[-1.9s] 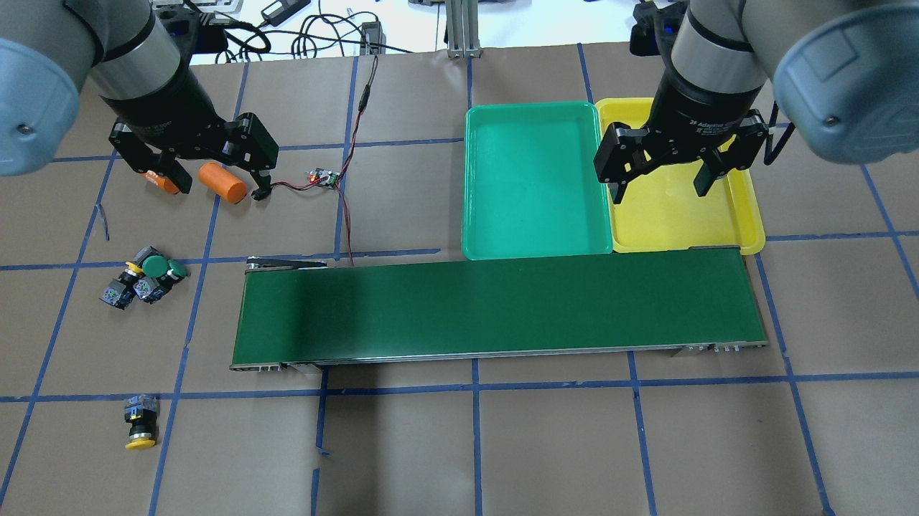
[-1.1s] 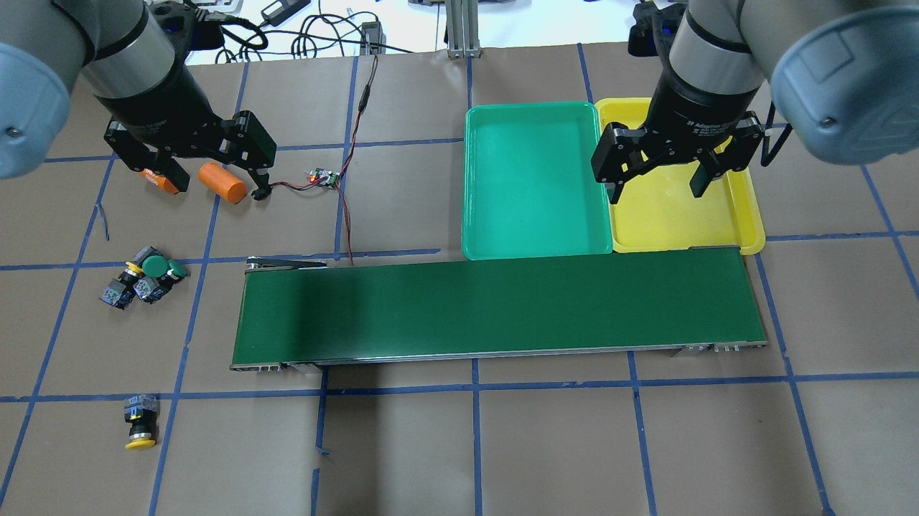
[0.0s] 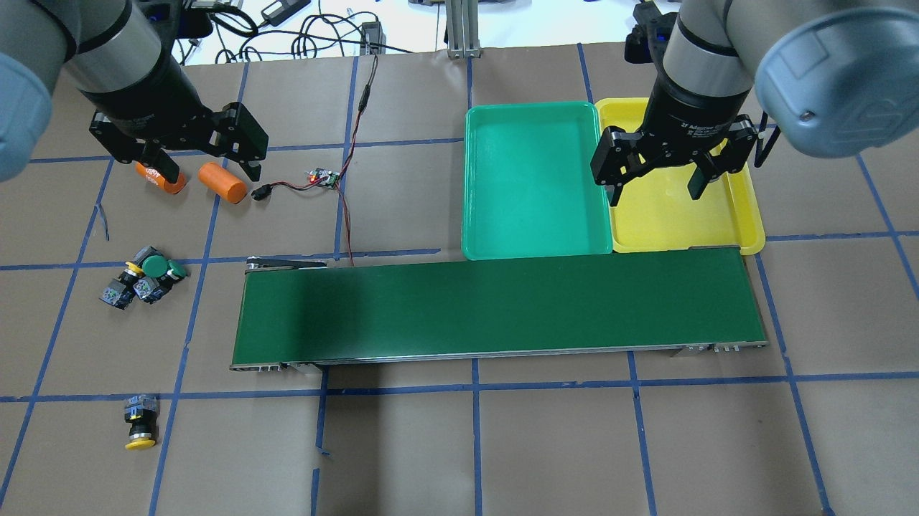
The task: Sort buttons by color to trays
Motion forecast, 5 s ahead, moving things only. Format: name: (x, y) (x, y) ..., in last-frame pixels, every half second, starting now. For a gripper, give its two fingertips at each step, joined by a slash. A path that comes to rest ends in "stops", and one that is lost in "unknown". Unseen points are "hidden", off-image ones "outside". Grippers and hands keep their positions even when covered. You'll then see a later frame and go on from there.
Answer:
robot's left gripper: (181, 178)/(255, 176) (178, 182)/(253, 180) (176, 183)/(249, 181) (145, 175)/(215, 168) (113, 162)/(173, 163) (119, 159)/(168, 167) (121, 148)/(165, 159) (125, 155)/(167, 168) (126, 159)/(167, 172) (129, 162)/(168, 175) (133, 165)/(172, 177)

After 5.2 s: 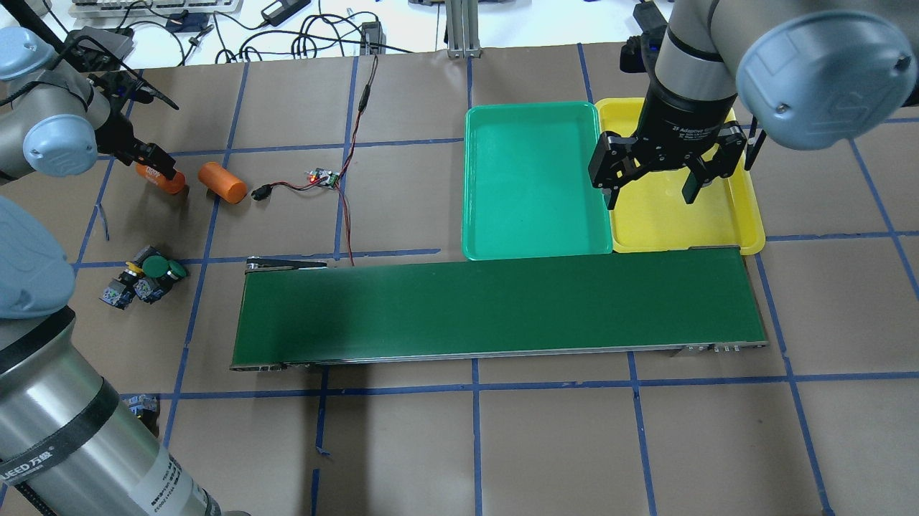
orange cylinder with white print: (161, 175) (159, 174) (159, 171) (158, 166) (167, 167) (220, 231) (254, 289) (267, 311) (275, 313) (285, 308) (296, 304)
robot's left gripper: (132, 162)/(171, 175) (135, 164)/(173, 177) (139, 166)/(176, 179) (137, 158)/(174, 170) (144, 153)/(190, 156) (195, 242)/(250, 233) (229, 294)/(283, 286) (240, 316)/(294, 309) (236, 308)/(293, 300) (193, 227)/(253, 221) (136, 156)/(192, 163)

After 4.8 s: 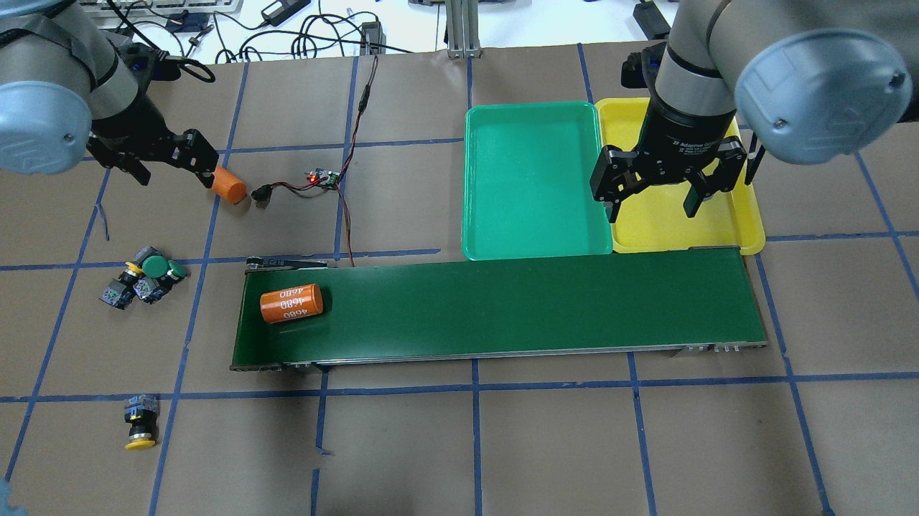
orange cylinder with white print: (292, 304) (302, 304) (313, 303) (324, 302) (333, 302) (343, 301) (352, 301) (363, 301) (372, 300) (381, 300) (393, 300)
robot's left gripper: (152, 182)/(210, 184) (148, 140)/(196, 150) (186, 146)/(227, 157) (200, 161)/(239, 172) (203, 166)/(241, 177) (203, 167)/(241, 178) (202, 166)/(240, 177) (204, 169)/(241, 180) (207, 174)/(244, 185) (204, 184)/(239, 193) (196, 183)/(234, 187)
robot's right gripper: (613, 216)/(684, 212) (613, 215)/(685, 211) (614, 215)/(686, 211) (615, 214)/(688, 210) (616, 214)/(688, 209) (616, 217)/(689, 212) (618, 240)/(691, 236) (622, 272)/(695, 268) (629, 322)/(703, 317) (635, 390)/(711, 385) (635, 445)/(709, 440)

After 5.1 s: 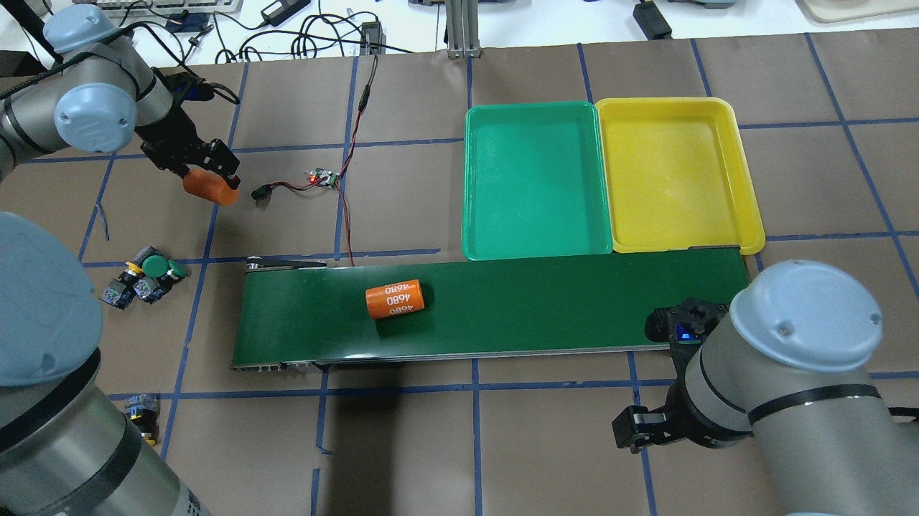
orange cylinder with white print: (395, 300) (405, 298) (416, 298) (427, 298) (439, 297) (450, 297) (461, 297) (473, 296) (483, 295) (492, 295) (501, 294)
plain orange cylinder: (211, 188) (202, 211) (226, 277) (253, 292) (270, 297) (281, 300) (291, 301) (302, 300) (313, 300) (323, 300) (331, 298)
robot's left gripper: (195, 183)/(235, 186) (184, 204)/(232, 200) (204, 285)/(256, 275) (237, 295)/(288, 286) (242, 294)/(294, 284) (241, 293)/(295, 283) (197, 244)/(255, 231) (122, 234)/(177, 214) (120, 242)/(168, 221) (136, 256)/(168, 240) (133, 266)/(165, 247)
robot's right gripper: (634, 442)/(708, 437) (655, 408)/(731, 402) (657, 393)/(733, 387) (639, 370)/(712, 360) (629, 369)/(680, 326) (632, 381)/(644, 316) (636, 366)/(623, 304) (631, 338)/(615, 280) (627, 326)/(611, 270) stops

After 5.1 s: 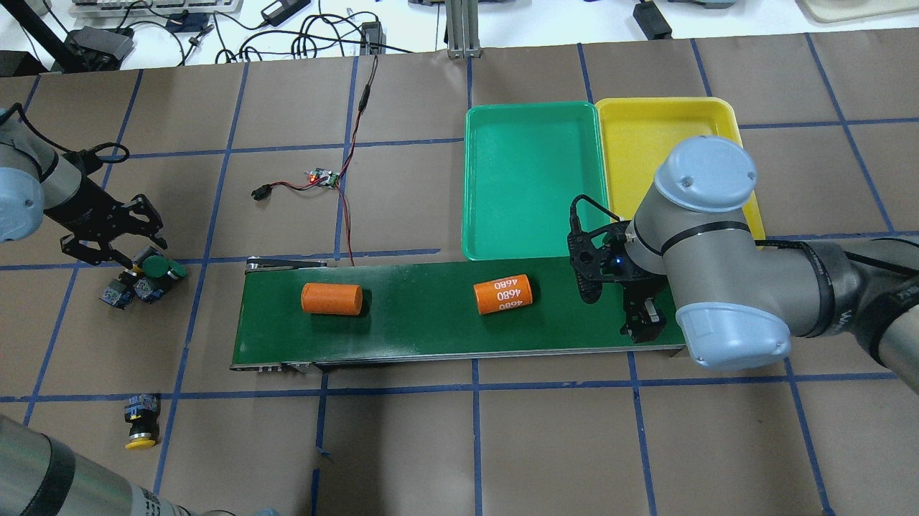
orange cylinder with white print: (503, 294) (518, 294) (529, 293) (538, 292) (551, 291) (562, 291) (572, 291) (583, 290) (593, 290) (603, 290) (611, 289)
plain orange cylinder: (332, 298) (346, 298) (357, 298) (366, 297) (379, 297) (390, 297) (399, 296) (410, 295) (419, 296) (429, 299) (437, 301)
large green push button: (151, 262) (151, 262) (146, 263) (138, 257) (156, 234) (204, 262) (231, 285) (261, 301) (280, 306) (290, 304) (299, 304)
robot's left gripper: (134, 267)/(165, 248) (141, 278)/(172, 259) (147, 277)/(167, 264) (134, 266)/(155, 253) (152, 243)/(175, 233) (205, 269)/(231, 264) (233, 298)/(258, 296) (250, 300)/(276, 300) (228, 284)/(284, 283) (145, 242)/(204, 237) (93, 321)/(146, 309)
robot's right gripper: (625, 326)/(610, 271) (627, 324)/(611, 270) (631, 322)/(616, 268) (633, 323)/(618, 269) (633, 323)/(618, 270) (634, 318)/(620, 264) (635, 307)/(622, 253) stops

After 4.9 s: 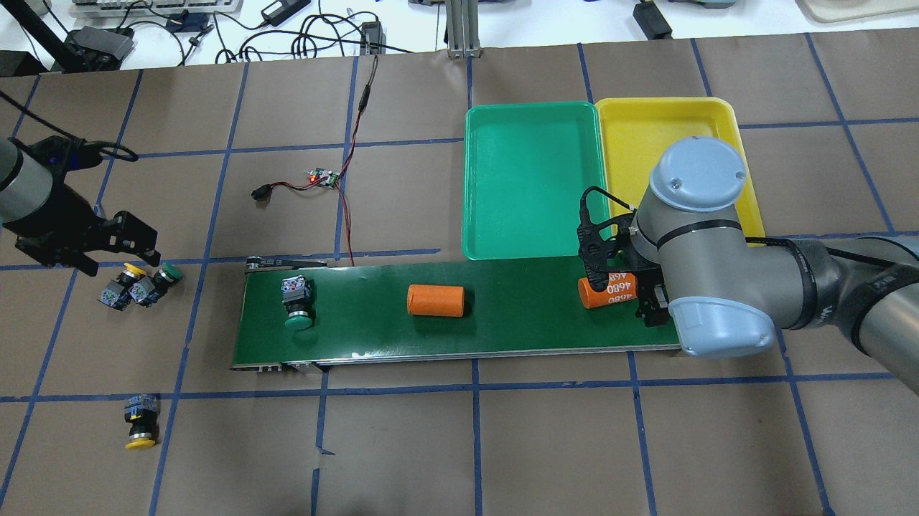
orange cylinder with white print: (609, 290) (624, 288) (634, 288) (645, 288) (655, 287) hidden hidden hidden hidden hidden hidden
plain orange cylinder: (435, 301) (449, 300) (460, 300) (471, 299) (481, 298) (493, 298) (504, 297) (515, 297) (525, 297) (535, 295) (547, 295)
large green push button: (297, 304) (311, 302) (321, 302) (332, 302) (342, 301) (353, 301) (363, 300) (375, 300) (383, 300) (394, 298) (406, 298)
large yellow push button: (141, 421) (141, 421) (141, 421) (140, 421) (138, 421) (129, 383) (128, 282) (185, 255) (226, 265) (249, 295) (264, 305)
robot's left gripper: (93, 307)/(148, 295) (110, 378)/(160, 363) (111, 406)/(163, 393) (111, 415)/(162, 402) (127, 415)/(153, 407) (122, 375)/(140, 370) (123, 269)/(142, 268) (175, 238)/(194, 237) (227, 258)/(245, 256) (245, 289)/(263, 288) (246, 288)/(275, 285)

